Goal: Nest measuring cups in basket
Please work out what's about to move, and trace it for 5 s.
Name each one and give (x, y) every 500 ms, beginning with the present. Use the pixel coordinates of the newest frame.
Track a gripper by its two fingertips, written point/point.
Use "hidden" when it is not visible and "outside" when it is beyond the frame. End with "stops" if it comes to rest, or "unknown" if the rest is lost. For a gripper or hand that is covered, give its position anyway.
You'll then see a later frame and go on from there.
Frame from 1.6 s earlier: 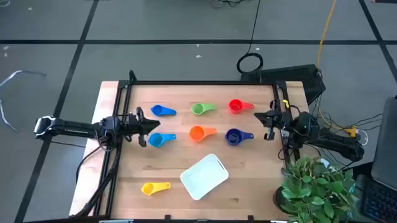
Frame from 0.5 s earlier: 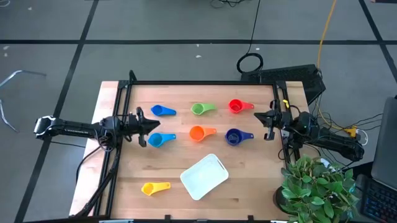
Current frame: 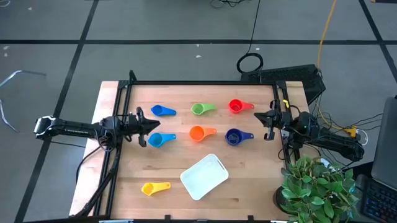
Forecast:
robot's left gripper: (161, 123)/(162, 124) (161, 123)/(162, 124) (161, 123)/(162, 124) (161, 119)/(161, 121) (165, 108)/(166, 113) (181, 104)/(182, 111) (193, 116)/(194, 122) (193, 125)/(195, 130) (193, 129)/(194, 132) (193, 128)/(193, 128) (190, 117)/(190, 118)
robot's right gripper: (254, 115)/(254, 115) (254, 115)/(254, 115) (254, 115)/(254, 115) (253, 115)/(253, 115) (254, 114)/(254, 114) (254, 114)/(254, 114) (253, 115)/(253, 115) (252, 116)/(252, 116) (251, 116)/(251, 116) (249, 118)/(249, 118) (241, 118)/(242, 112)

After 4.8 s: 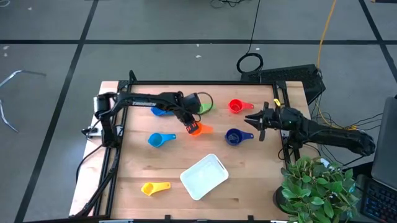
orange measuring cup: (200, 129) (202, 124) (204, 118) (205, 115) (205, 116) (205, 116) (207, 116) (219, 120) (233, 128) (236, 129) (237, 134)
robot's left gripper: (192, 122)/(192, 122) (192, 110)/(192, 110) (195, 109)/(195, 109) (196, 109)/(196, 110) (196, 110)/(196, 110) (195, 109)/(196, 110) (194, 104)/(197, 110) (189, 94)/(193, 102) (194, 97)/(197, 105) stops
robot's right gripper: (245, 119)/(246, 116) (233, 114)/(234, 107) (219, 115)/(220, 105) (213, 119)/(213, 109) (213, 118)/(212, 112) (212, 118)/(212, 113) (216, 118)/(216, 113) (230, 123)/(230, 118) (243, 129)/(243, 125) (246, 133)/(246, 129) (246, 136)/(247, 132)

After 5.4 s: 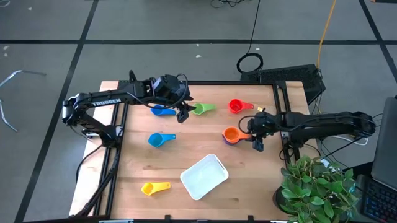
orange measuring cup: (236, 135) (235, 136) (233, 136) (227, 134) (220, 132) stops
dark purple measuring cup: (236, 137) (235, 138) (233, 137) (227, 135) (220, 133) stops
robot's right gripper: (245, 140)/(245, 135) (244, 142)/(244, 133) (240, 142)/(240, 133) (231, 139)/(231, 132) (223, 137)/(223, 130) (229, 135)/(229, 126) (243, 110)/(245, 101) stops

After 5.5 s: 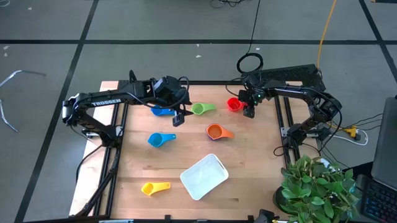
red measuring cup: (238, 104) (238, 103) (231, 109) (223, 116) (220, 125) (220, 130) (220, 133) stops
robot's left gripper: (192, 104)/(193, 113) (192, 104)/(193, 113) (190, 100)/(191, 109) (178, 96)/(181, 104) (171, 101)/(174, 107) (171, 101)/(175, 107) (171, 101)/(175, 107) (162, 108)/(166, 115) (152, 122)/(156, 129) (150, 129)/(154, 136) (151, 134)/(153, 138)
robot's right gripper: (243, 109)/(244, 103) (243, 108)/(244, 104) (239, 108)/(240, 104) (230, 121)/(230, 116) (227, 130)/(228, 124) (227, 134)/(227, 128) (226, 135)/(227, 128) (225, 128)/(225, 119) (226, 125)/(226, 116) (231, 122)/(231, 114) (231, 121)/(232, 113)

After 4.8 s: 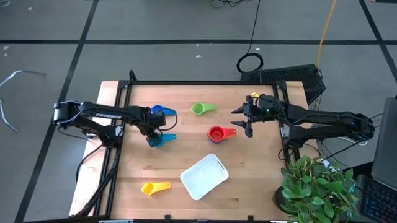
orange measuring cup: (220, 134) (220, 134) (220, 134) (220, 134) (220, 134) (220, 134) (219, 135) (214, 135) (212, 134) stops
dark purple measuring cup: (220, 135) (220, 135) (220, 135) (220, 135) (220, 135) (220, 135) (219, 136) (214, 136) (212, 134) stops
red measuring cup: (220, 133) (220, 133) (220, 133) (220, 133) (220, 133) (220, 133) (219, 134) (215, 135) (213, 133) (210, 132) (210, 132)
light blue measuring cup: (161, 139) (159, 140) (175, 126) (198, 117) (215, 122) (220, 129) (219, 131) (216, 132) (213, 131) (211, 130) (210, 130)
robot's left gripper: (150, 132)/(154, 138) (153, 136)/(153, 136) (171, 121)/(171, 121) (193, 113)/(193, 113) (211, 120)/(211, 120) (215, 128)/(215, 128) (213, 127)/(213, 127) (207, 128)/(207, 128) (205, 125)/(206, 128) (205, 124)/(206, 127) (207, 121)/(207, 124)
robot's right gripper: (231, 121)/(232, 113) (231, 121)/(232, 113) (232, 121)/(233, 113) (235, 123)/(236, 115) (240, 115)/(242, 107) (243, 109)/(246, 102) stops

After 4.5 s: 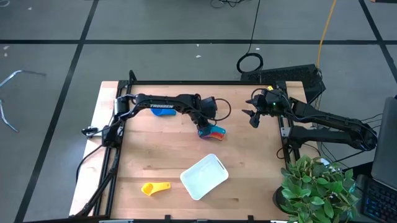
robot's left gripper: (205, 124)/(206, 127) (207, 121)/(207, 124) (203, 105)/(204, 109) (188, 102)/(189, 105) (180, 106)/(182, 112) (179, 104)/(182, 112) (179, 104)/(182, 112) (179, 104)/(182, 112) (179, 104)/(182, 113) (178, 104)/(181, 112) (173, 98)/(177, 106)
robot's right gripper: (243, 109)/(246, 102) (243, 109)/(246, 102) (231, 111)/(232, 104) (215, 107)/(215, 100) (211, 107)/(211, 101) (209, 108)/(209, 101) (210, 111)/(210, 103) (209, 110)/(209, 104) (209, 110)/(208, 106) (210, 107)/(210, 103) (216, 116)/(217, 112)

